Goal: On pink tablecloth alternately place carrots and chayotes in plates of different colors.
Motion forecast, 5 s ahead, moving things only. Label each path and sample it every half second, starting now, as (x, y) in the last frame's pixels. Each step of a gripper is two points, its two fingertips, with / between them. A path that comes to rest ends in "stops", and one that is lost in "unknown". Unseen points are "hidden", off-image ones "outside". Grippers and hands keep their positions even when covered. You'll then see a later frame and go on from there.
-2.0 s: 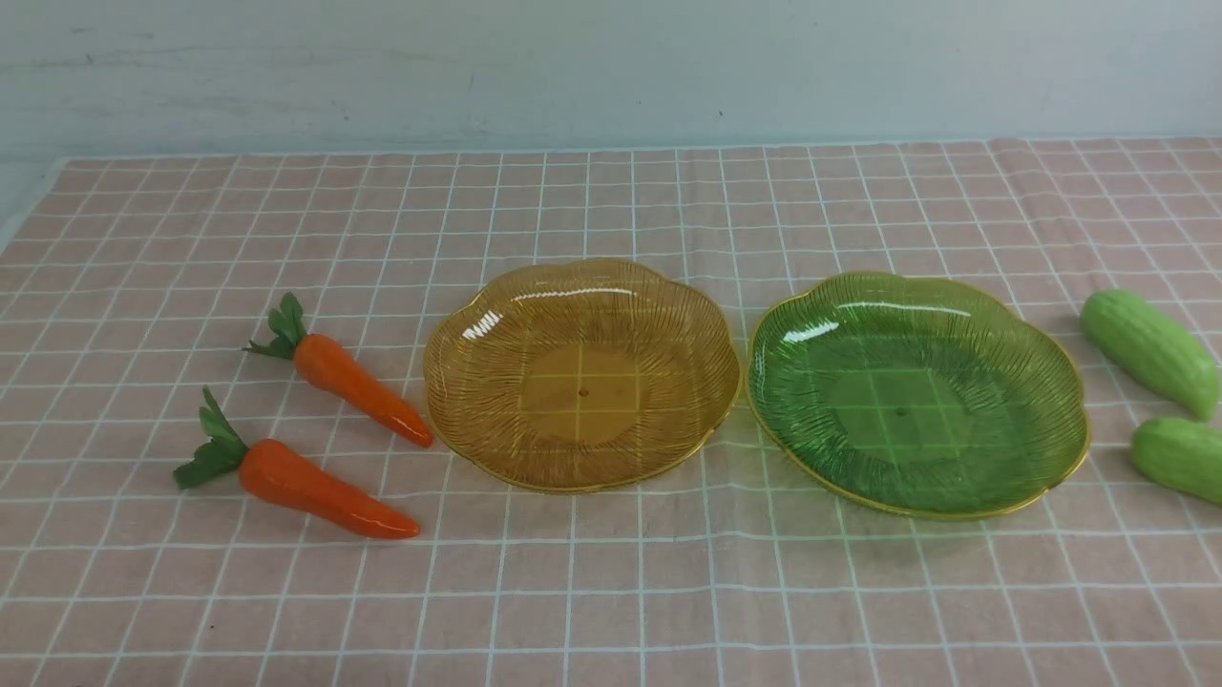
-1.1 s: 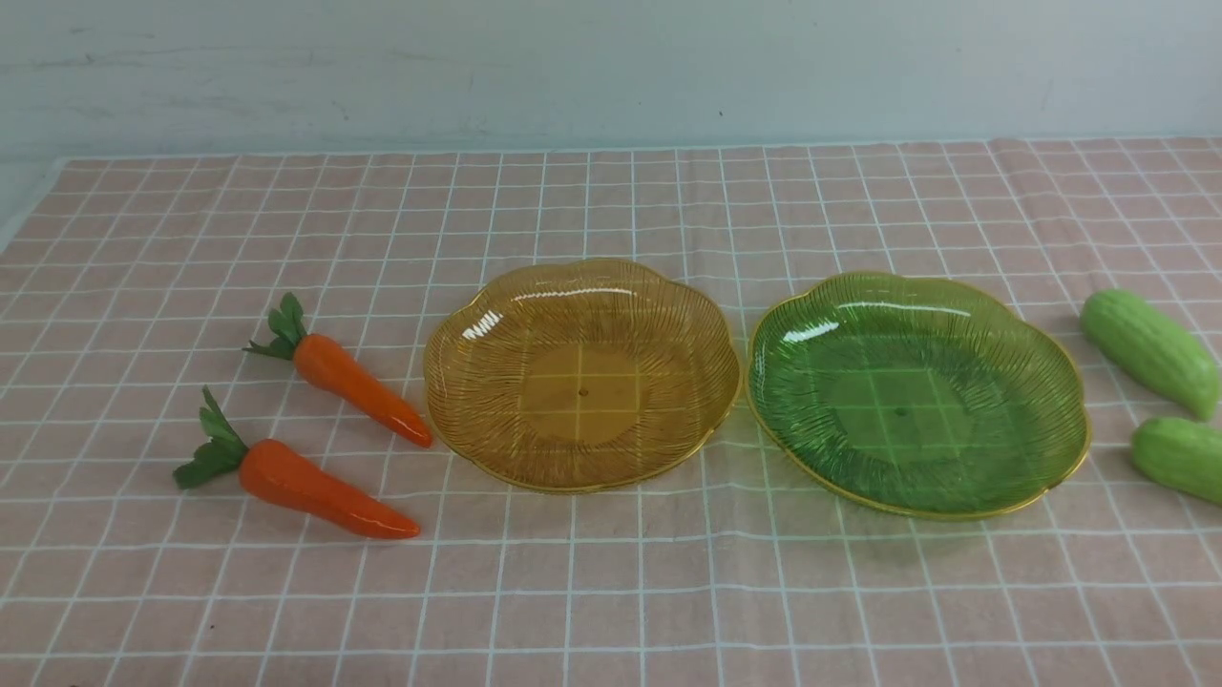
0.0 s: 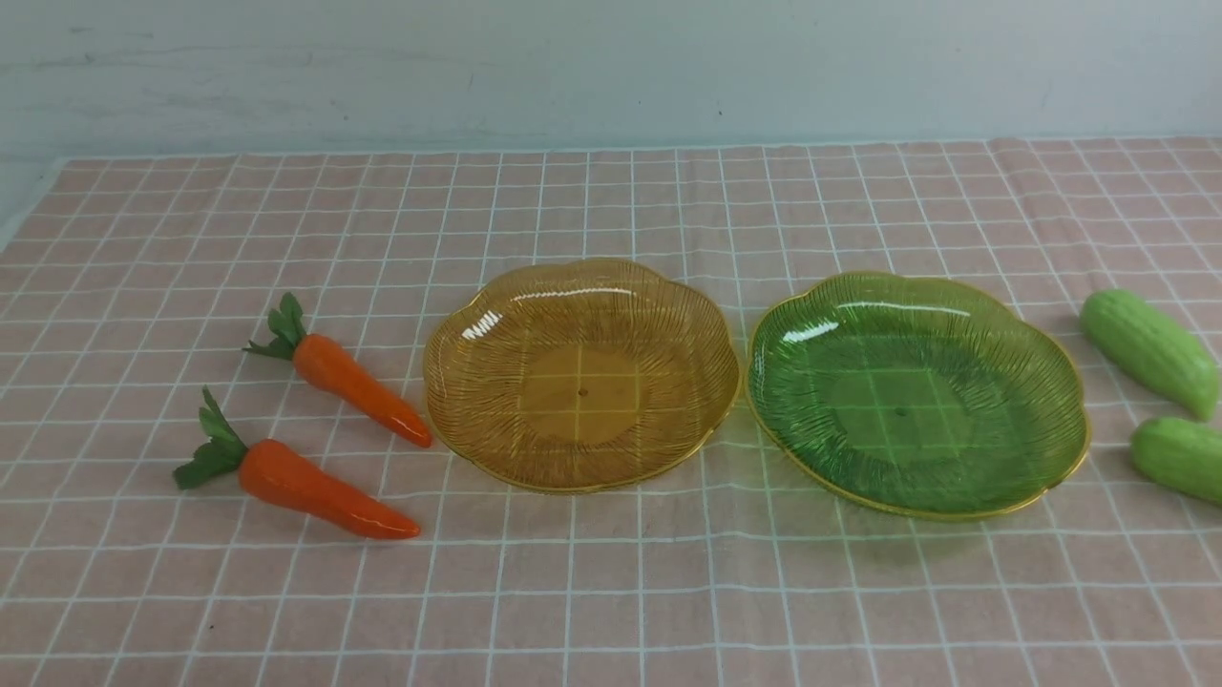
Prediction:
green chayote: (1191, 462) (1191, 462) (1195, 460) (1199, 458) (1189, 426) (1091, 382) (920, 390) (897, 387) stops
green chayote: (1151, 351) (1151, 351) (1151, 351) (1151, 351) (1151, 351) hidden (1151, 351) (1151, 352) (1138, 335) (1081, 280) (1018, 361)
robot's left gripper: outside outside outside outside outside outside outside outside outside outside (210, 597)/(272, 572)
robot's right gripper: outside outside (1209, 456)/outside (1184, 482)/outside (1154, 389)/outside (917, 379)/(975, 376) (944, 342)/(1030, 330) (1113, 335)/(1204, 319) (1126, 374)/(1186, 360) (1022, 288)/(1081, 297) (944, 346)/(1041, 336)

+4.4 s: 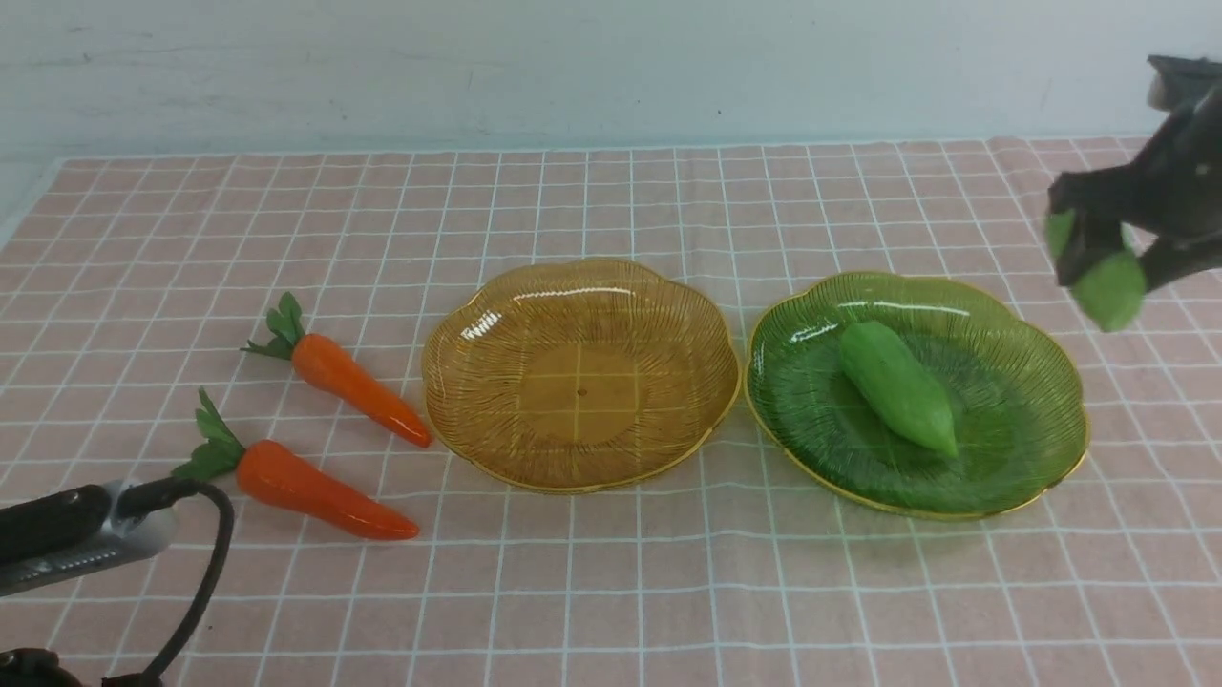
orange carrot with green leaves: (302, 485) (302, 485) (302, 485) (304, 493) (381, 387) (511, 367) (525, 378) stops
orange carrot with green leaves: (344, 376) (344, 376) (344, 376) (344, 376) (344, 376) (344, 376) (342, 378) (336, 390) (407, 359) (558, 338) (570, 358)
green chayote: (1094, 263) (1031, 344) (991, 393) (989, 393) (989, 393) (999, 391) stops
robot's left gripper: outside (192, 644)/(246, 625) (282, 517)/(341, 464) (297, 496)/(322, 476) (471, 313)/(531, 293) (277, 354)/(348, 322) (318, 402)/(375, 369) (324, 354)/(353, 345) (594, 325)/(628, 325) (605, 298)/(654, 297) (606, 230)/(608, 231)
robot's right gripper: (1066, 291)/(1128, 297) (961, 350)/(1049, 336) (939, 318)/(1030, 321) (945, 326)/(1027, 326) (944, 326)/(1026, 326) (942, 326)/(1025, 326) (922, 323)/(1003, 329) (920, 322)/(996, 329) (1086, 392)/(1087, 392) outside outside

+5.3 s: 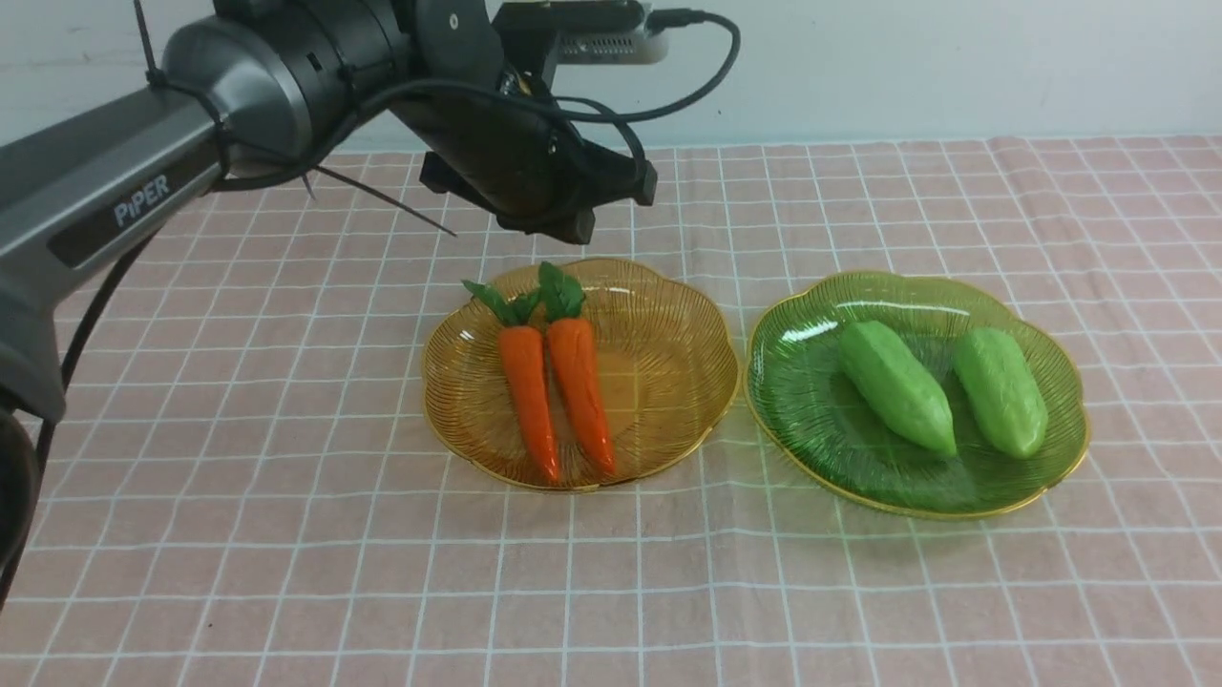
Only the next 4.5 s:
robot's left gripper: (599, 254)/(601, 254) (516, 166)/(517, 166) (368, 76)/(370, 77) (51, 285)/(53, 285) (59, 597)/(61, 598) (114, 618)/(116, 619) (124, 646)/(126, 646) outside stops

